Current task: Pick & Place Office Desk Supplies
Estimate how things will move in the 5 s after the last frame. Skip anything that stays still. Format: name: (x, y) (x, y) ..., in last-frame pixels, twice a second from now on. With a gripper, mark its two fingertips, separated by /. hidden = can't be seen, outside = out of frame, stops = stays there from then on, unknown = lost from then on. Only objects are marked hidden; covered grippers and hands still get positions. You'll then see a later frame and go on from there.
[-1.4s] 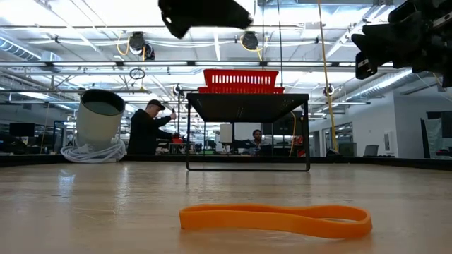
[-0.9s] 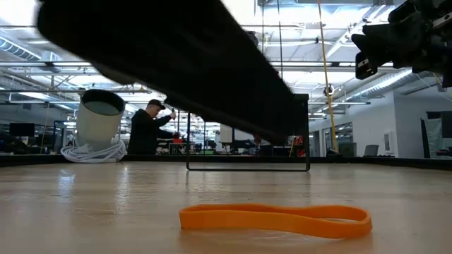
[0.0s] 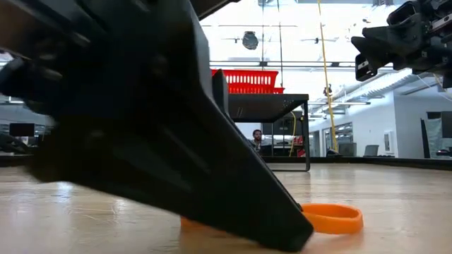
orange rubber band: (272, 219) (274, 187) (290, 15) (244, 13) (234, 36) (227, 57) (224, 65) hidden hidden hidden hidden
robot's left gripper: (260, 246)/outside (288, 193)/(288, 193) (306, 7)/(306, 6) (253, 6)/(253, 6) (238, 16)/(238, 16) (234, 50)/(234, 50) (228, 60)/(236, 49) (213, 33)/(216, 14) (115, 35)/(112, 19) (118, 53)/(112, 36) (121, 67)/(115, 51)

